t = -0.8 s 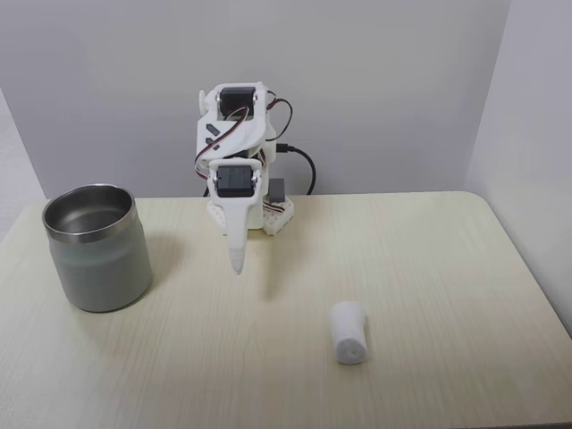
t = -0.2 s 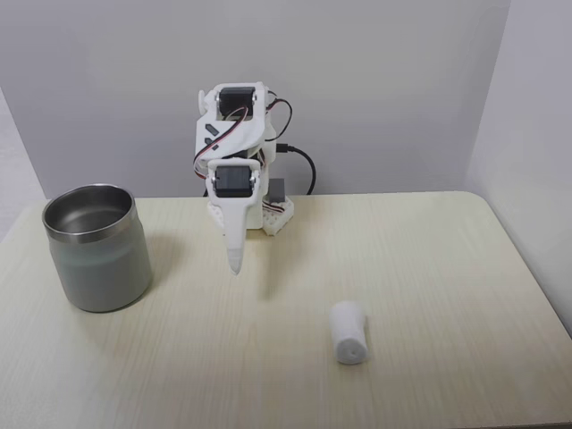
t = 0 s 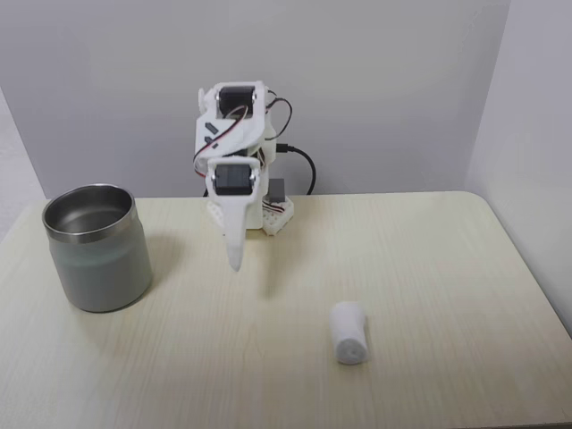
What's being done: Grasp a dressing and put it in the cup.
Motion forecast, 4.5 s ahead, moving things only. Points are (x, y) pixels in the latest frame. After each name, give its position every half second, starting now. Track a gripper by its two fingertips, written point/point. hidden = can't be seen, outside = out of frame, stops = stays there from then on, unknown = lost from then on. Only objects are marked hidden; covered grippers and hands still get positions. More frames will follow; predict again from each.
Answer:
white rolled gauze dressing: (349, 332) (349, 332) (349, 332) (350, 333) (347, 324) (324, 272) (259, 186) (111, 137) (91, 175) hidden
white robot gripper: (236, 265)/(235, 270) (276, 265)/(304, 273) (308, 282)/(356, 292) (326, 321)/(374, 329) (331, 329)/(367, 334) (313, 277)/(340, 282) (253, 188)/(271, 197) (112, 143)/(102, 154) (90, 182)/(80, 190) (85, 196)/(60, 208)

